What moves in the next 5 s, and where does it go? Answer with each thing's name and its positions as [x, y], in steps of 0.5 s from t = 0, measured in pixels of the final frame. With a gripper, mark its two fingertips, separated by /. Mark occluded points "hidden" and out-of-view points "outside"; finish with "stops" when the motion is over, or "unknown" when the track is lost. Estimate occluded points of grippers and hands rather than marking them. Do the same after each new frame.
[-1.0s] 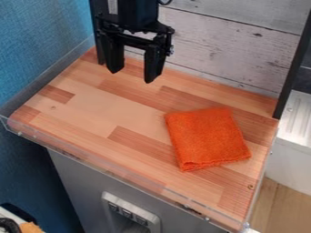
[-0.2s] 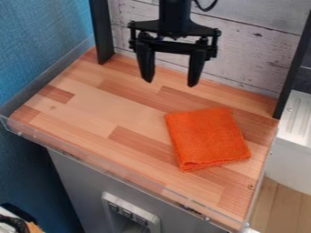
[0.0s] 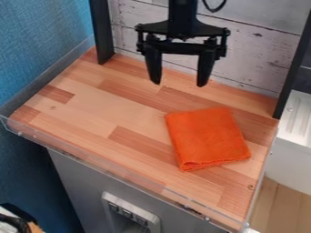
black robot gripper: [157, 84]/[200, 87] [176, 89]/[219, 88] [181, 92]/[224, 90] [199, 97]/[230, 95] [218, 101]/[237, 101] [217, 125]/[226, 125] [210, 142]/[216, 142] [202, 142]/[213, 143] [195, 134]/[214, 138] [196, 142]/[203, 142] [200, 140]/[206, 141]

